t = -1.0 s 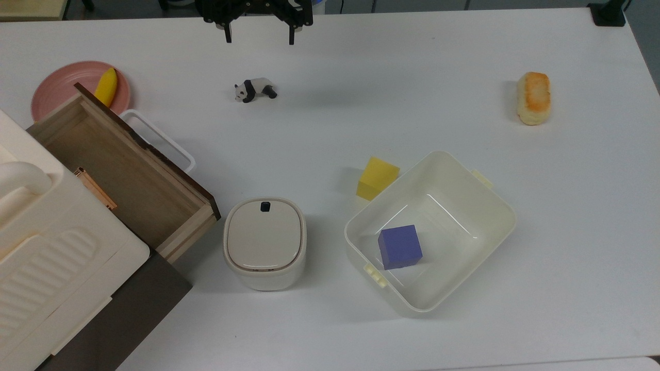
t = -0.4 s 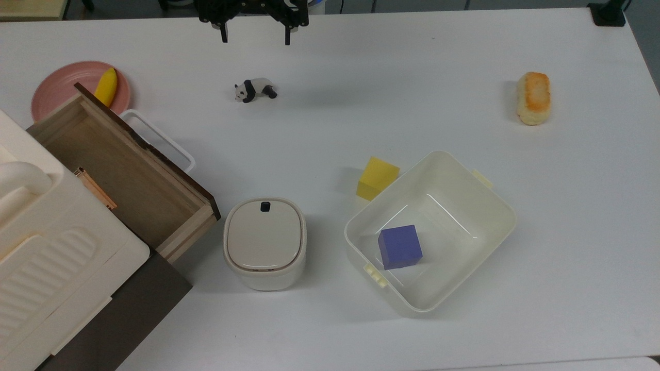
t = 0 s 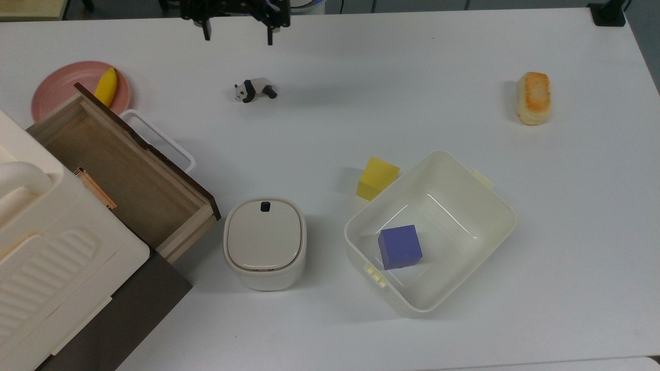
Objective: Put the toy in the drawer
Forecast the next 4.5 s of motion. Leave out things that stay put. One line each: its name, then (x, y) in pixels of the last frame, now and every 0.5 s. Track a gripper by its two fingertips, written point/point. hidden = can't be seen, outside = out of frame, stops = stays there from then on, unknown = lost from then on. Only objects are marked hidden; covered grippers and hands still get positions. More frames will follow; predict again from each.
toy panda: (256, 90) (256, 90) (256, 90) (256, 90) (256, 90) (256, 90) (251, 95) (235, 103) (162, 129) (103, 166)
gripper: (211, 36)/(267, 40) (197, 39)/(249, 46) (217, 52)/(262, 56) (230, 79)/(271, 83) (238, 85)/(271, 90) (249, 88)/(265, 90) (248, 91)/(261, 92) (227, 103)/(242, 105) (152, 133)/(170, 137) (77, 145)/(111, 156)

